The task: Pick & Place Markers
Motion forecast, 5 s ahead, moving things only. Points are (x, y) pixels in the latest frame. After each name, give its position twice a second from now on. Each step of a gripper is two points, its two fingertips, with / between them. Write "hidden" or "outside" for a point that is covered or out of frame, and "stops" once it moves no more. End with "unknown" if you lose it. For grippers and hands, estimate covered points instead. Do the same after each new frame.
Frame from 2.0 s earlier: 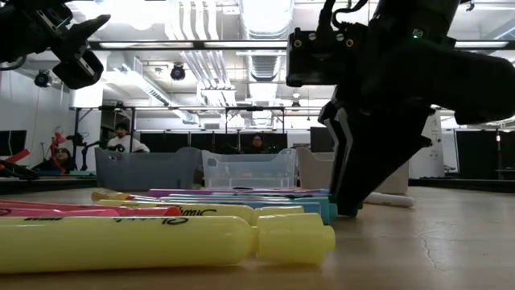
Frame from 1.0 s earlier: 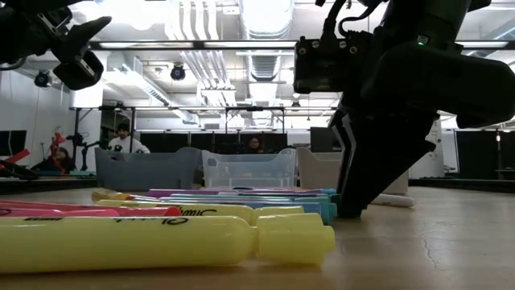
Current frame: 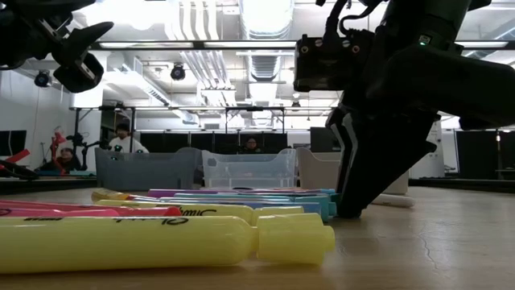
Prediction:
green and white marker: (296, 206) (292, 166) (294, 144) (311, 123) (330, 122) (339, 131) hidden hidden hidden hidden hidden
robot's left gripper: (107, 31)/(93, 12) (107, 34)/(93, 15) (107, 34)/(93, 14) (107, 34)/(93, 14) (107, 34)/(93, 14) (107, 34)/(93, 14) (107, 34)/(93, 14) (107, 34)/(93, 14) (107, 37)/(93, 17) (107, 44)/(94, 26) (107, 44)/(94, 26)
robot's right gripper: (348, 221)/(344, 217) (342, 178)/(340, 176) (338, 152)/(337, 150) (340, 121)/(339, 118) (363, 118)/(364, 115) (366, 129)/(367, 125) (360, 129)/(364, 120) (344, 111)/(347, 102) (291, 87)/(296, 83) (280, 80)/(286, 78) (266, 70)/(270, 73)

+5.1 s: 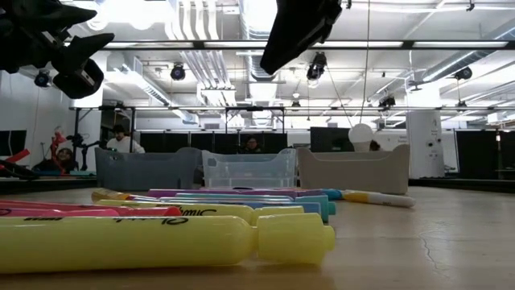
robot's left gripper: (107, 44)/(94, 26) (107, 44)/(94, 25) (107, 44)/(94, 25) (107, 44)/(94, 25) (107, 40)/(94, 21) (104, 35)/(89, 15) (102, 31)/(86, 11) (103, 31)/(87, 11) (101, 35)/(85, 15) stops
robot's right gripper: (265, 69)/(268, 72) (264, 73)/(267, 76) (254, 63)/(257, 66) (256, 64)/(258, 67) (256, 66)/(258, 69) (253, 57)/(254, 61) (255, 55)/(256, 59) (229, 7)/(230, 16) outside outside outside/(271, 19)

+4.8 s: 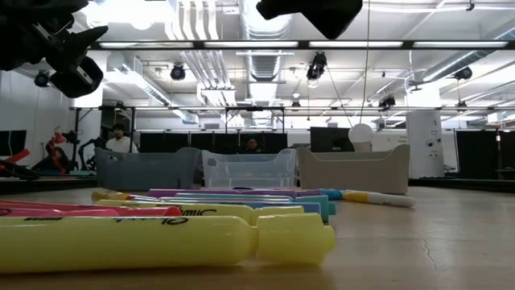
robot's left gripper: (101, 35)/(85, 14) (101, 36)/(85, 16) (101, 37)/(86, 17) (102, 26)/(85, 7) outside outside (117, 31)/(107, 18) (103, 65)/(89, 50) stops
robot's right gripper: outside/(265, 5) (304, 82)/(297, 93) (301, 152)/(301, 147) (306, 129)/(307, 123) (330, 74)/(332, 68) (297, 65)/(297, 67) (267, 112)/(267, 116) (243, 147)/(244, 149) (281, 174)/(279, 176) (296, 197)/(294, 196) (296, 226)/(295, 223)

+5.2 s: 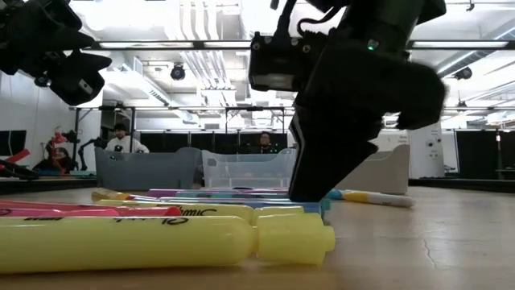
teal highlighter: (253, 201) (261, 123) (255, 88) (253, 98) (249, 107) (251, 133) (252, 150) (255, 173) (256, 182) stops
purple highlighter: (236, 196) (247, 194) stops
robot's right gripper: (291, 217)/(291, 215) (282, 115)/(283, 115) (274, 100)/(275, 100) (266, 106)/(268, 105) (261, 114)/(263, 114) (263, 141)/(264, 140) (263, 155)/(265, 153) (263, 155)/(265, 153) (257, 138)/(260, 135) (246, 111)/(246, 113) (284, 159)/(283, 158)

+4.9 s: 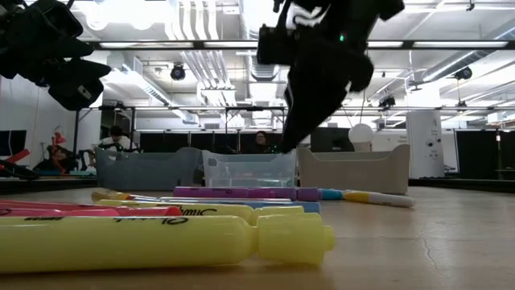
purple highlighter: (247, 194) (246, 194) (245, 166) (244, 136) (244, 139) (245, 179) (245, 183) stops
golden yellow marker: (117, 196) (117, 196) (95, 196) (62, 197) (36, 196) stops
robot's right gripper: (283, 150)/(282, 150) (294, 208)/(293, 203) (289, 193)/(288, 191) (256, 131)/(256, 129) (261, 136)/(262, 135) (262, 144)/(264, 142) (246, 119)/(249, 119) (217, 104)/(219, 108) (203, 183)/(209, 179) (203, 182)/(209, 178) (187, 170)/(196, 169)

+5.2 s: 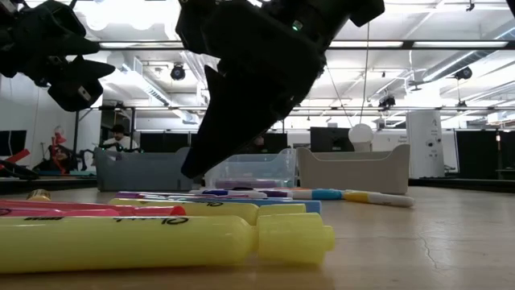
purple highlighter: (185, 200) (185, 200) (192, 198) (206, 177) (222, 151) (237, 132) (247, 140) (248, 159) (248, 181) stops
robot's right gripper: (189, 172)/(197, 170) (213, 204)/(218, 198) (223, 215)/(228, 209) (220, 205)/(221, 203) (235, 164)/(237, 160) (253, 132)/(255, 130) (259, 145)/(261, 144) (257, 145)/(260, 145) (255, 145)/(262, 143) (244, 123)/(247, 123) (245, 108)/(245, 111)

